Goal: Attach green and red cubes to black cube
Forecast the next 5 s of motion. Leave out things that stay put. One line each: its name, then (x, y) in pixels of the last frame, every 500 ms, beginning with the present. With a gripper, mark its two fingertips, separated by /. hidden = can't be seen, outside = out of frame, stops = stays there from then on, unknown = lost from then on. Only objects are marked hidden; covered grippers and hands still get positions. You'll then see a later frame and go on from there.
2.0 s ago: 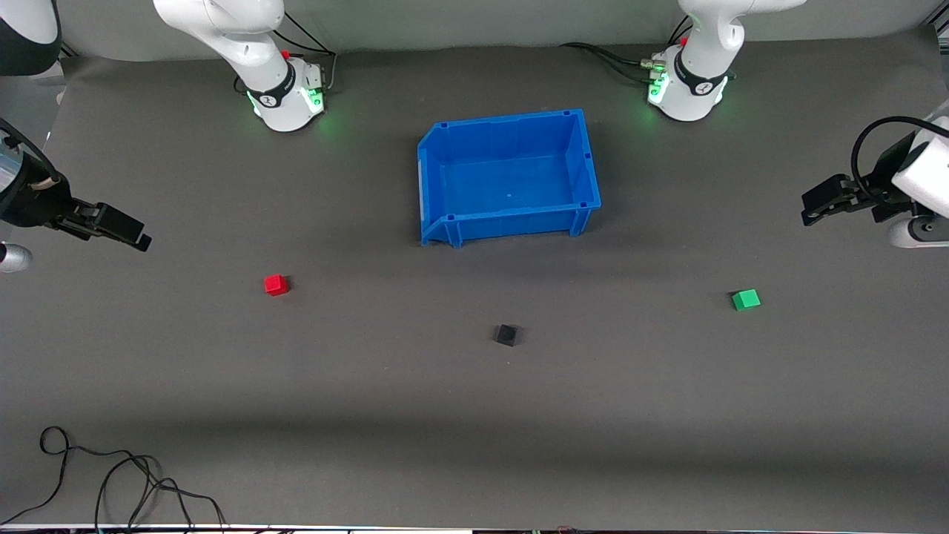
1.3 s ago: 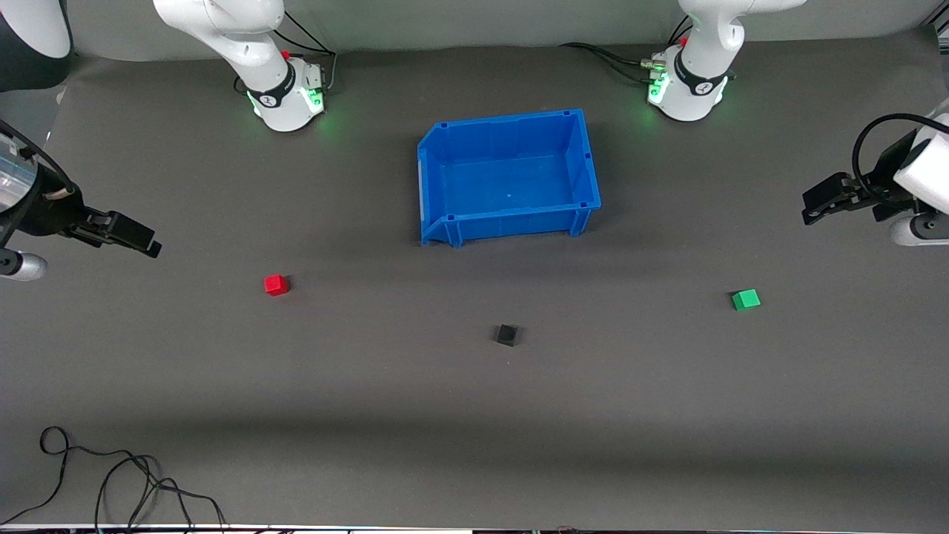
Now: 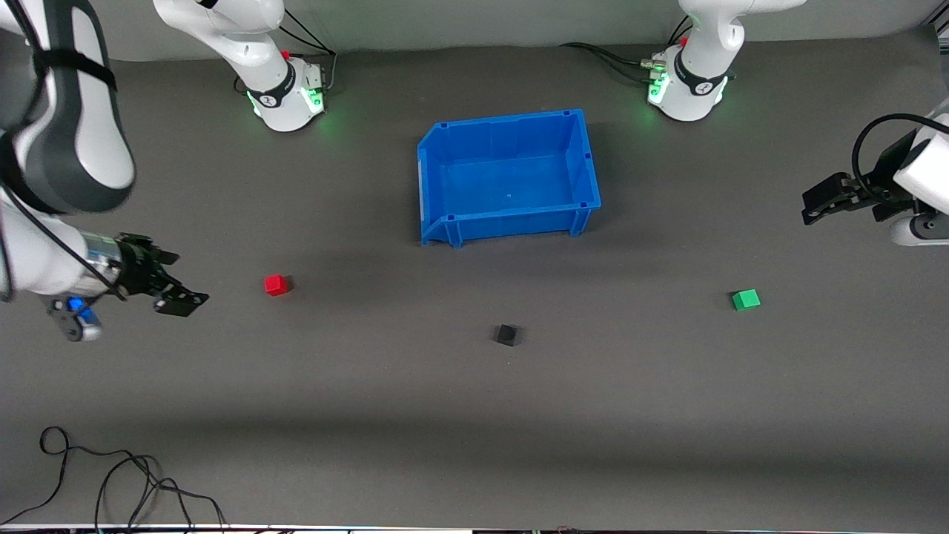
red cube: (276, 285) (276, 285) (276, 285) (276, 285) (276, 285) (278, 288) (294, 310) (358, 341) (424, 354) (476, 350) (486, 333)
robot's left gripper: (807, 219)/(872, 216) (802, 219)/(867, 215) (816, 225)/(878, 214) (848, 253)/(888, 215) (850, 281)/(866, 230) (834, 308)/(834, 259) (817, 320)/(801, 276) (771, 322)/(756, 283) (762, 317)/(748, 281) (753, 307)/(747, 290) (753, 313)/(747, 297)
robot's right gripper: (179, 261)/(206, 298) (235, 268)/(253, 304) (263, 264)/(277, 298) (269, 264)/(279, 299) (268, 267)/(276, 301) (275, 279)/(278, 293) (293, 302)/(296, 319) (365, 334)/(364, 352) (427, 348)/(423, 366) (484, 345)/(480, 362) (489, 326)/(488, 342)

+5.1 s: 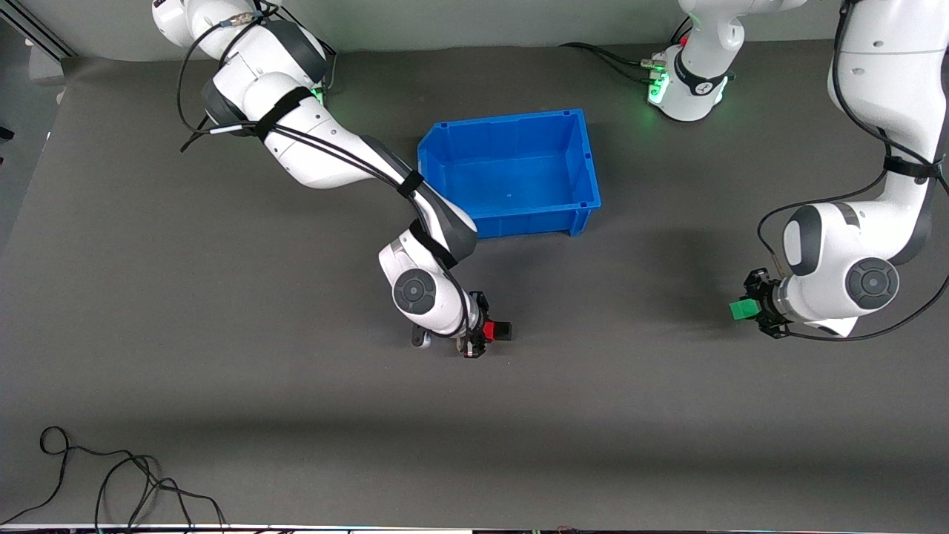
green cube: (744, 309) (688, 321) (605, 322) (554, 324) (543, 332) (538, 340) (535, 341) stops
robot's left gripper: (751, 314)/(745, 299) (694, 330)/(690, 313) (611, 333)/(609, 316) (557, 335)/(556, 319) (550, 343)/(550, 328) (547, 351)/(547, 336) (542, 353)/(543, 338) (541, 351)/(541, 336) (537, 347)/(538, 332) (543, 361)/(546, 324) (594, 388)/(593, 344)
robot's right gripper: (489, 325)/(488, 341) (489, 325)/(487, 342) (491, 333)/(489, 349) (502, 331)/(499, 347) (502, 330)/(500, 347) (502, 330)/(500, 347) (501, 330)/(499, 346) (501, 330)/(499, 346) (501, 322)/(496, 355) (492, 324)/(486, 364) (472, 332)/(467, 375)

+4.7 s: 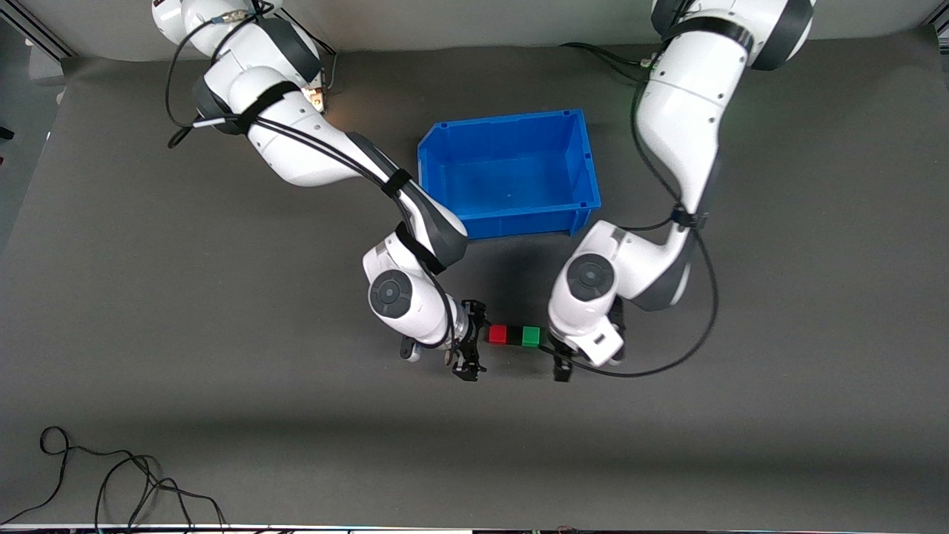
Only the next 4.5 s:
robot's left gripper: (559, 371)/(559, 332) (613, 389)/(613, 343) (676, 372)/(682, 322) (762, 338)/(782, 289) (833, 271)/(874, 231) (808, 257)/(857, 223) (793, 244)/(855, 230) (818, 235)/(886, 236) (816, 212)/(884, 220) (812, 207)/(880, 215)
robot's right gripper: (488, 328)/(483, 369) (461, 331)/(457, 375) (444, 312)/(443, 358) (376, 306)/(382, 351) (261, 281)/(284, 319) (151, 257)/(185, 284) (132, 229)/(180, 242) (132, 223)/(183, 232) (119, 233)/(173, 239) (115, 236)/(170, 241)

